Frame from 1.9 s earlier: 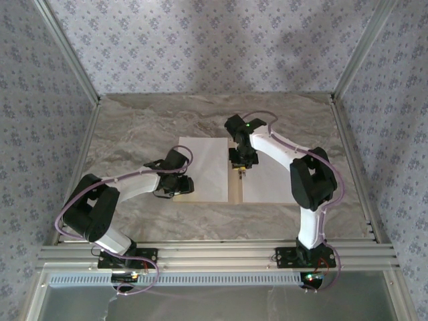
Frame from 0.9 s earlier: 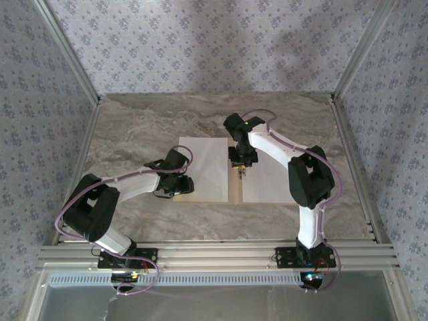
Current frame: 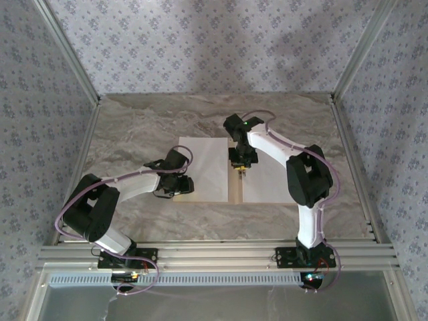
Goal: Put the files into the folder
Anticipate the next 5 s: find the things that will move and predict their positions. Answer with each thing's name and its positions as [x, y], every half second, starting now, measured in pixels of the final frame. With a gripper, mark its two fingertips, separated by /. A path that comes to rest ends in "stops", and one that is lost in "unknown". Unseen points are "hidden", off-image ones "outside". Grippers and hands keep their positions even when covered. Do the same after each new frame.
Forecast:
robot's right gripper: [239, 168]/[242, 168] [239, 168]/[242, 168] [239, 169]/[242, 169] [241, 171]/[243, 171] [242, 172]/[244, 172] [242, 173]/[244, 173] stops

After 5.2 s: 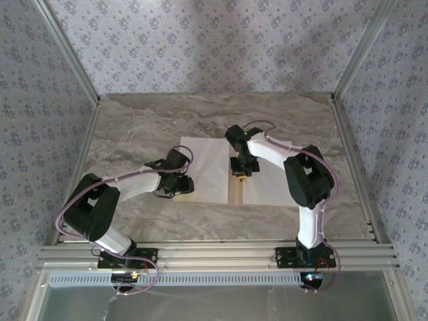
robot's right gripper: [243, 177]/[244, 176] [243, 177]/[244, 177] [243, 178]/[244, 178] [243, 178]/[244, 178] [242, 178]/[243, 178] [242, 178]/[243, 178] [242, 178]/[243, 178] [243, 179]/[244, 179] [246, 180]/[248, 180] [249, 178]/[251, 178] [247, 170]/[252, 170]

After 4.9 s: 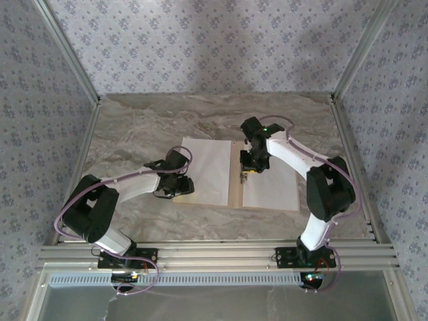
brown folder with white papers: [237, 175] [236, 175] [236, 175] [236, 175] [236, 175] [236, 175] [238, 174] [241, 172] [239, 169] [221, 161] [200, 151]
robot's left gripper: [182, 192]/[190, 190] [180, 191]/[195, 187] [167, 187]/[184, 181] [168, 198]/[181, 193] [171, 202]/[181, 197] [172, 204]/[182, 200] [175, 203]/[181, 200] [180, 194]/[183, 192] [181, 188]/[181, 187] [167, 174]/[167, 174] [149, 166]/[150, 166]
robot's right gripper: [246, 171]/[249, 171] [260, 172]/[266, 174] [264, 179]/[271, 182] [257, 181]/[263, 183] [240, 188]/[246, 190] [233, 193]/[239, 195] [232, 194]/[237, 195] [232, 194]/[237, 195] [231, 182]/[237, 183] [240, 164]/[248, 167] [250, 166]/[257, 169]

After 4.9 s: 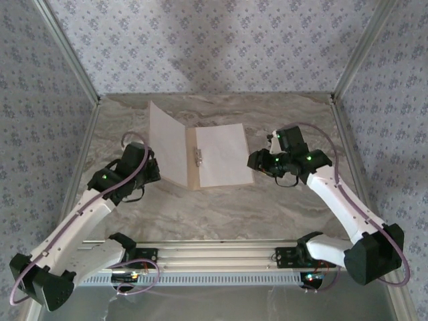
brown folder with white papers: [199, 152] [202, 150] [206, 149] [208, 147] [211, 149] [213, 155] stops
robot's left gripper: [152, 168]/[153, 168] [156, 161]/[156, 161] [177, 158]/[177, 158] [205, 162]/[205, 163] [228, 169]/[230, 171] [232, 170]/[244, 175] [230, 163]/[248, 169] [180, 139]/[206, 142] [114, 158]/[139, 151] [105, 171]/[128, 163] [114, 158]/[137, 153]
robot's right gripper: [248, 164]/[255, 167] [253, 167]/[260, 171] [257, 168]/[264, 171] [268, 167]/[274, 172] [275, 168]/[282, 173] [277, 169]/[285, 175] [277, 164]/[286, 171] [282, 153]/[301, 166] [290, 150]/[312, 159] [289, 155]/[311, 159] [285, 153]/[308, 154]

